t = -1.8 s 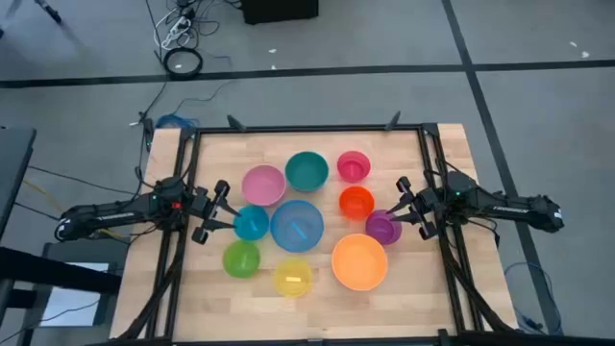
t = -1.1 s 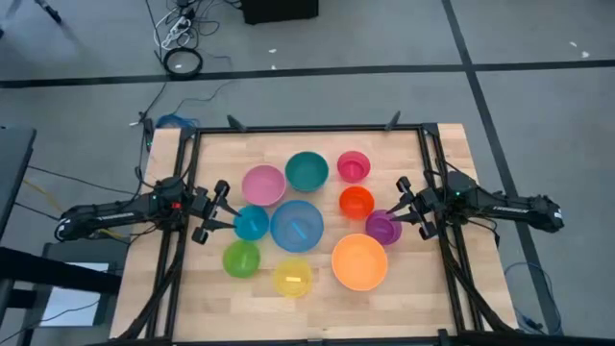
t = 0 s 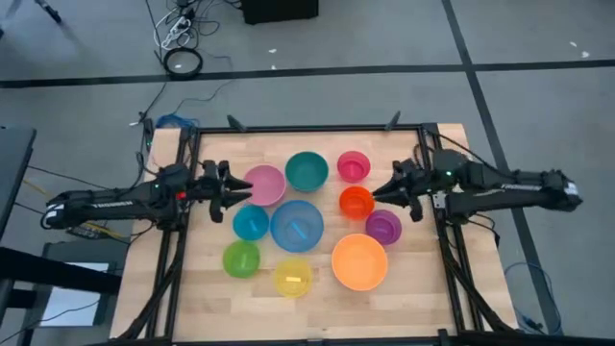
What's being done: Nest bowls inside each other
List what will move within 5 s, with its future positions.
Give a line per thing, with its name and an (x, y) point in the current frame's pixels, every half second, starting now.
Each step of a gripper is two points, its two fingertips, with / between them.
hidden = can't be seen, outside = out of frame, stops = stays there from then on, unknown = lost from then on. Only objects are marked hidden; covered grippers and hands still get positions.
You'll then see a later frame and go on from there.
large light orange bowl: (359, 261) (359, 261) (359, 261) (359, 261) (359, 261) (357, 260) (354, 258) (351, 256) (305, 221) (302, 224) (299, 226)
robot's left gripper: (253, 184)/(252, 193) (249, 176)/(246, 185) (254, 179)/(256, 188) (256, 180)/(259, 190) (266, 193)/(268, 204) (266, 191)/(268, 202) (266, 191)/(268, 202) (273, 186)/(276, 197) (275, 174)/(279, 184) stops
robot's right gripper: (372, 200)/(371, 196) (344, 197)/(344, 192) (334, 215)/(333, 211) (330, 223)/(329, 219) (343, 245)/(342, 235) (351, 245)/(350, 233) (352, 245)/(352, 242) (344, 231)/(344, 231) (302, 197)/(302, 197) (295, 202)/(295, 202) (295, 210)/(295, 203)

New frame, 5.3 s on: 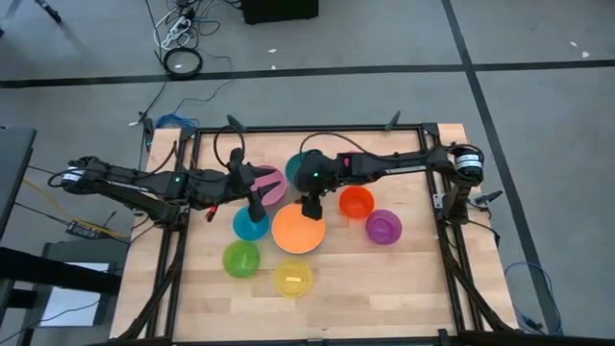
light pink bowl: (263, 185) (263, 185) (263, 185) (263, 185) (264, 184) (271, 181) (280, 178) (287, 184) (290, 204) (294, 224) (295, 232)
robot's left gripper: (276, 171)/(280, 181) (258, 171)/(262, 181) (234, 183)/(233, 193) (242, 191)/(238, 199) (248, 188)/(245, 197) (248, 191)/(248, 193) (261, 185)/(261, 185) (283, 221)/(283, 221) (289, 248)/(288, 252) (298, 236)/(297, 248) (291, 200)/(292, 213)
robot's right gripper: (295, 202)/(297, 189) (323, 179)/(327, 166) (350, 197)/(355, 185) (345, 206)/(350, 193) (343, 213)/(347, 198) (343, 213)/(347, 199) (343, 209)/(348, 195) (364, 200)/(372, 187) (365, 202)/(373, 189) (361, 203)/(369, 190) (328, 180)/(334, 166)

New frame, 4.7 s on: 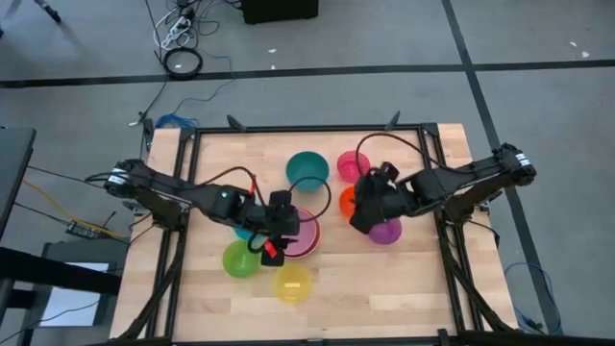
teal bowl: (307, 171) (307, 171) (307, 171) (307, 171) (307, 165) (303, 176) (298, 198) (294, 221) (292, 230) stops
robot's left gripper: (298, 226)/(297, 239) (283, 193)/(285, 207) (277, 193)/(280, 206) (277, 190)/(281, 203) (277, 190)/(281, 203) (255, 172)/(260, 184) (254, 166)/(260, 177) (254, 173)/(260, 185) (252, 185)/(258, 196) (249, 194)/(255, 205) (249, 196)/(255, 207)
robot's right gripper: (349, 200)/(357, 186) (313, 173)/(319, 160) (290, 182)/(296, 172) (289, 190)/(296, 181) (296, 183)/(298, 182) (297, 188)/(297, 188) (292, 236)/(292, 236) (300, 245)/(303, 234) (345, 217)/(351, 206) (341, 215)/(347, 206) (340, 216)/(344, 209)

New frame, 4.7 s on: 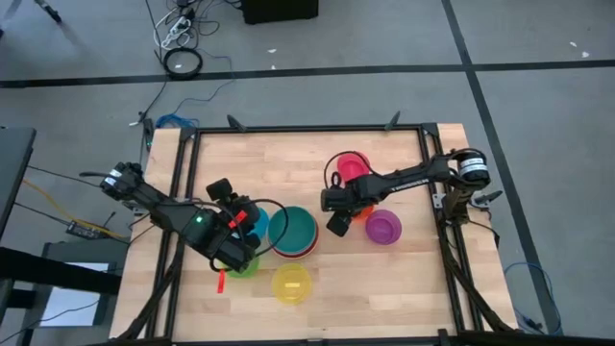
small red-orange bowl: (357, 203) (354, 199) (334, 200) (303, 215) (294, 228) stops
robot's left gripper: (249, 196)/(254, 207) (249, 195)/(255, 206) (250, 192)/(256, 203) (251, 188)/(258, 198) (251, 187)/(258, 198) (249, 204)/(250, 215) (254, 205)/(258, 215) (251, 212)/(256, 221) (233, 233)/(238, 242) (227, 241)/(233, 250) (227, 250)/(228, 252)
robot's right gripper: (340, 218)/(346, 209) (340, 215)/(341, 213) (327, 222)/(327, 222) (293, 233)/(293, 233) (293, 248)/(294, 241) (327, 224)/(329, 215) (341, 220)/(345, 211) stops

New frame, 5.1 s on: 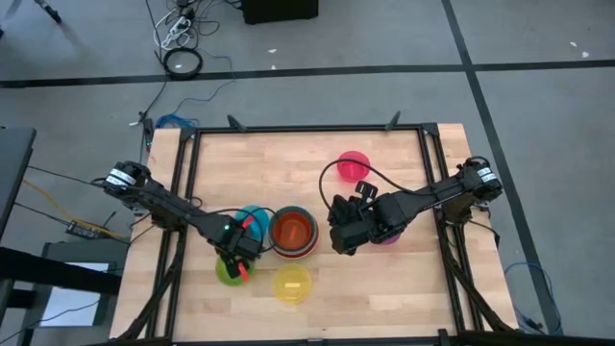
small green bowl: (234, 267) (261, 253) (287, 220) (290, 229) stops
small purple bowl: (383, 227) (383, 227) (383, 227) (383, 227) (383, 227) (383, 225) (380, 221) (378, 216) (347, 219) (308, 223) (298, 225)
robot's left gripper: (229, 252)/(229, 253) (258, 230)/(258, 230) (281, 202)/(281, 202) (281, 208)/(284, 214) (277, 207)/(281, 217) (249, 213)/(252, 225) (245, 221)/(247, 232) (240, 211)/(243, 223) (238, 207)/(240, 218) (230, 198)/(235, 210) (229, 196)/(234, 207)
robot's right gripper: (339, 218)/(343, 209) (341, 216)/(344, 207) (343, 217)/(347, 208) (347, 216)/(351, 207) (351, 213)/(356, 205) (379, 229)/(385, 221) (368, 243)/(373, 236) (372, 238)/(372, 238) (312, 237)/(312, 237) (297, 241)/(297, 240) (296, 245)/(297, 236)

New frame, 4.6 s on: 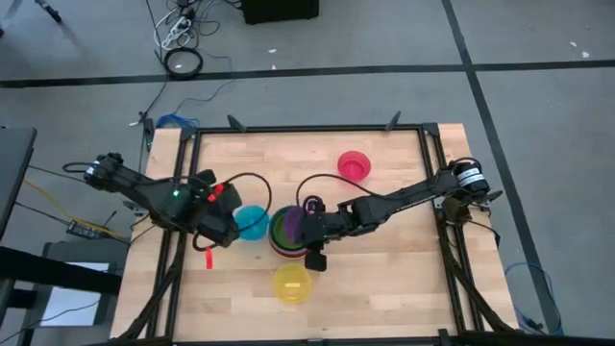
small blue bowl: (251, 223) (251, 223) (251, 223) (251, 223) (251, 223) (251, 223) (259, 224) (273, 225) (286, 226) (294, 227) (298, 229)
robot's left gripper: (229, 196)/(234, 208) (229, 197)/(234, 208) (230, 205)/(234, 216) (242, 228)/(242, 239) (242, 229)/(242, 240) (246, 232)/(246, 242) (248, 237)/(248, 238) (260, 223)/(260, 223) (284, 241)/(284, 241) (290, 241)/(290, 249) (290, 234)/(290, 243)
robot's right gripper: (296, 244)/(296, 241) (296, 240)/(298, 230) (296, 253)/(297, 246) (314, 232)/(315, 225) (322, 228)/(324, 221) (322, 228)/(324, 221) (322, 228)/(324, 221) (327, 222)/(329, 216) (330, 222)/(332, 215) (332, 222)/(335, 215) (338, 194)/(342, 189)

